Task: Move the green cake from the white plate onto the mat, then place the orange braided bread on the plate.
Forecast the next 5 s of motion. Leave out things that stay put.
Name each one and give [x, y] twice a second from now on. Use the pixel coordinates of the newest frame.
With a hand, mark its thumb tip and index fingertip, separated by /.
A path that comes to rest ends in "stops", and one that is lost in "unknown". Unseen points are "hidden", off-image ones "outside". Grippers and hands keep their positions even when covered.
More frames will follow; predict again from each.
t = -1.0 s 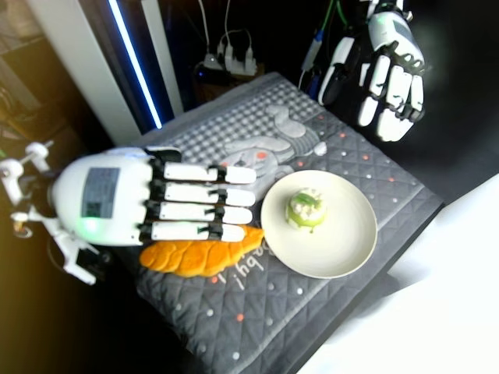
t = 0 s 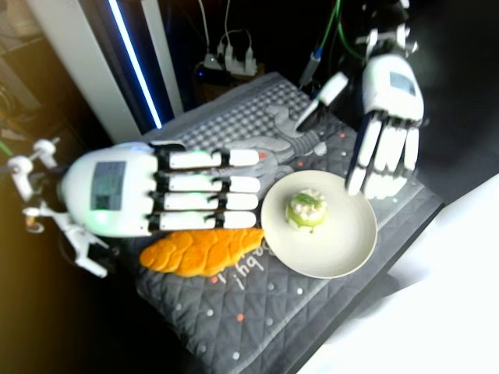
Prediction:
green cake: [306, 209] [306, 209] [306, 209] [307, 206] [314, 191] [320, 175] hidden hidden hidden hidden [223, 160]
left robot hand: [185, 147]/[258, 157] [186, 140]/[259, 146] [188, 136]/[260, 141] [188, 133]/[261, 143] [189, 132]/[260, 143] [189, 122]/[259, 142] [187, 109]/[258, 142] [189, 108]/[260, 141] [190, 110]/[260, 142] [188, 106]/[260, 139] [189, 126]/[260, 154]
right robot hand: [297, 130]/[352, 194] [281, 152]/[326, 225] [268, 169]/[310, 246] [281, 182]/[314, 238] [295, 180]/[325, 212] [281, 154]/[305, 180] [237, 139]/[250, 159] [217, 143]/[236, 163] [215, 146]/[236, 166] [203, 134]/[229, 166] [258, 110]/[258, 154]

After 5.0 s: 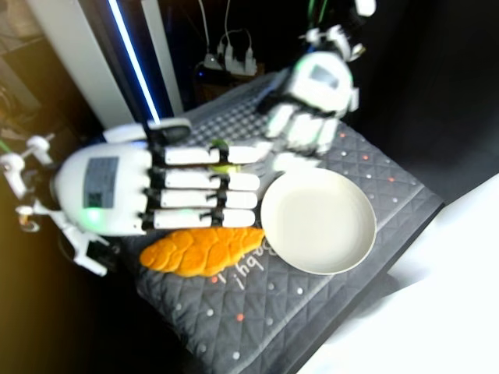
orange braided bread: [202, 249] [202, 249] [202, 249] [202, 249] [202, 249] [196, 238] [191, 227] [186, 217] [235, 212] [291, 205] hidden
left robot hand: [189, 126]/[260, 154] [184, 171]/[258, 192] [182, 188]/[257, 232] [192, 201]/[259, 254] [189, 218]/[255, 263] [185, 216]/[246, 250] [181, 214]/[238, 237] [178, 212]/[229, 224] [228, 201]/[276, 201] [301, 192]/[337, 192] [331, 183]/[367, 184]
right robot hand: [258, 110]/[258, 154] [306, 106]/[352, 147] [313, 90]/[374, 115] [308, 71]/[363, 93] [306, 67]/[362, 83] [306, 69]/[360, 85] [305, 72]/[358, 88] [305, 74]/[356, 91] [295, 82]/[337, 100] [280, 87]/[309, 108] [269, 83]/[289, 110]

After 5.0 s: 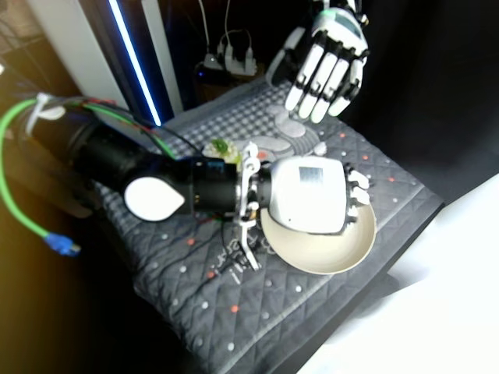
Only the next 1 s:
left robot hand: [331, 183]/[367, 184] [337, 162]/[395, 157] [302, 129]/[373, 129]
right robot hand: [269, 83]/[289, 110] [271, 82]/[285, 108] [277, 79]/[293, 96]

